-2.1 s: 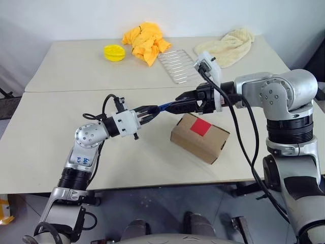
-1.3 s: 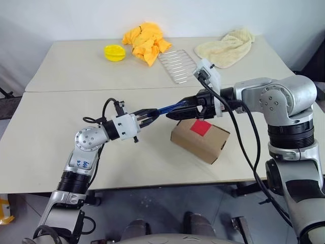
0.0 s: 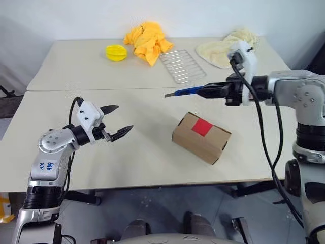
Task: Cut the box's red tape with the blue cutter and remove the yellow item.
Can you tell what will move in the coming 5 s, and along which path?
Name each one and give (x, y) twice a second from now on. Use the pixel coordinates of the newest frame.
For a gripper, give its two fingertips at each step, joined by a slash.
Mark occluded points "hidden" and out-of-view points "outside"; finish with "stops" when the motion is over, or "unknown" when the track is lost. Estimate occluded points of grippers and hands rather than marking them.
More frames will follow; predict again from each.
blue utility cutter: (188, 91) (229, 83) (230, 100) (220, 111) (221, 116) (226, 119) (232, 121) (238, 125) (249, 133) (268, 108) (266, 126)
cardboard box with red tape: (201, 138) (200, 138) (203, 138) (204, 138) (205, 139) stops
left gripper: (119, 107)/(134, 125) (176, 109)/(183, 121) (189, 128)/(190, 130) (188, 132)/(189, 134) (189, 132)/(190, 134) (191, 132)/(192, 134) (193, 131)/(194, 133) (195, 129)/(196, 131) (196, 128)/(197, 130) stops
right gripper: (198, 89)/(196, 93) (238, 83)/(236, 86) (240, 101)/(238, 104) (230, 112)/(227, 115) (230, 117)/(228, 120) (235, 119)/(233, 123) (240, 122)/(238, 126) (246, 126)/(244, 130) (261, 132)/(258, 136) (280, 113)/(278, 116) (278, 132)/(270, 135)

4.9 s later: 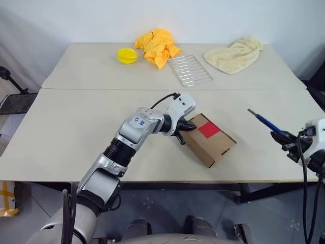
blue utility cutter: (267, 123) (263, 140) (263, 140) (265, 140) (265, 140) hidden (265, 140) (265, 140) hidden (263, 140) (261, 140)
cardboard box with red tape: (207, 140) (204, 139) (204, 139) (205, 139) (200, 142) stops
left gripper: (196, 126)/(197, 128) (192, 125)/(193, 127) (180, 115)/(181, 116) (181, 151)/(182, 153) (181, 134)/(182, 136) (178, 136)/(179, 138) (187, 117)/(188, 119) (194, 130)/(195, 131) (192, 131)/(193, 133) (190, 132)/(191, 134) (186, 134)/(187, 136)
right gripper: (274, 130)/(271, 133) (291, 141)/(269, 143) (261, 106)/(245, 116) (223, 126)/(222, 128) (216, 143)/(216, 146) (219, 139)/(218, 141) (230, 119)/(215, 130) (229, 134)/(212, 143) (235, 142)/(218, 152) (238, 153)/(224, 160) (224, 143)/(222, 145)

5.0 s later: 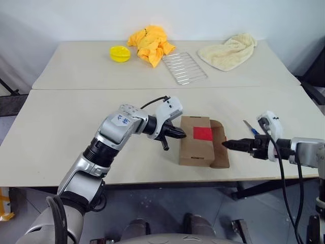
cardboard box with red tape: (202, 142) (201, 142) (198, 138) (198, 140) (199, 140) (202, 141) (209, 135) (215, 128) (212, 127) (209, 128) (205, 129)
left gripper: (185, 134)/(186, 136) (182, 138)/(183, 140) (176, 139)/(177, 141) (185, 139)/(186, 141) (188, 139)/(189, 141) (189, 139)/(190, 141) (191, 134)/(192, 136) (193, 127)/(194, 129) (188, 123)/(189, 125) (182, 119)/(183, 121) (176, 114)/(177, 116)
right gripper: (223, 143)/(221, 144) (213, 147)/(212, 149) (207, 142)/(206, 144) (206, 141)/(205, 143) (208, 142)/(208, 144) (214, 144)/(213, 146) (220, 134)/(219, 136) (228, 124)/(227, 126) (223, 119)/(222, 121) (219, 119)/(219, 122) (215, 119)/(215, 122)

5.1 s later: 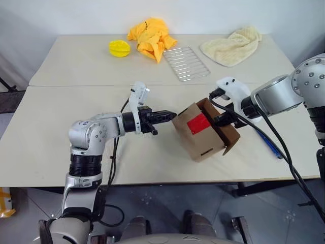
left gripper: (176, 113)/(177, 115) (190, 139)/(191, 141) (182, 136)/(183, 138) (176, 127)/(177, 129) (170, 115)/(171, 117) (210, 112)/(211, 114) (210, 115)/(211, 117) (199, 122)/(200, 124) (185, 133)/(186, 135) (183, 132)/(184, 134) (180, 119)/(181, 121)

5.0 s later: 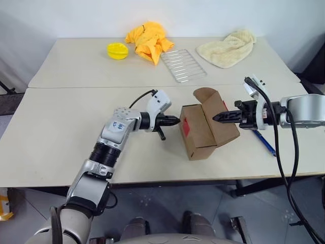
cardboard box with red tape: (205, 128) (204, 128) (205, 128) (210, 129) (206, 137) (203, 142) (206, 139) (206, 138) (208, 138) stops
left gripper: (180, 119)/(181, 121) (195, 99)/(196, 101) (202, 126)/(203, 128) (184, 128)/(185, 130) (174, 136)/(175, 138) (170, 145)/(171, 147) (169, 142)/(170, 144) (166, 139)/(167, 142) (177, 137)/(177, 145) (189, 135)/(187, 148) (194, 139)/(192, 147)
right gripper: (213, 117)/(213, 119) (212, 117)/(211, 118) (214, 118)/(213, 119) (226, 120)/(225, 122) (229, 137)/(228, 138) (221, 141)/(220, 143) (236, 122)/(230, 127) (270, 103)/(254, 116) (273, 125)/(255, 142) (275, 147)/(256, 167) (282, 155)/(260, 176)

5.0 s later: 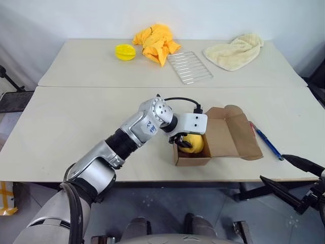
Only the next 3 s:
blue utility cutter: (266, 141) (266, 141) (265, 140) (264, 139) (262, 138) (261, 137) (259, 137)
cardboard box with red tape: (210, 138) (215, 128) (219, 129) (219, 132) (217, 132) stops
yellow plush toy: (190, 141) (197, 132) (203, 120) (167, 109) (116, 105) (96, 111) (92, 116)
left gripper: (194, 139)/(192, 147) (198, 125)/(196, 132) (202, 114)/(202, 120) (167, 104)/(169, 109) (112, 103)/(122, 106) (107, 114)/(122, 121) (143, 129)/(156, 149)
right gripper: (282, 155)/(260, 176) (288, 148)/(267, 170) (295, 130)/(276, 154) (289, 119)/(277, 143) (279, 103)/(274, 125) (268, 104)/(264, 124) (268, 121)/(264, 141)

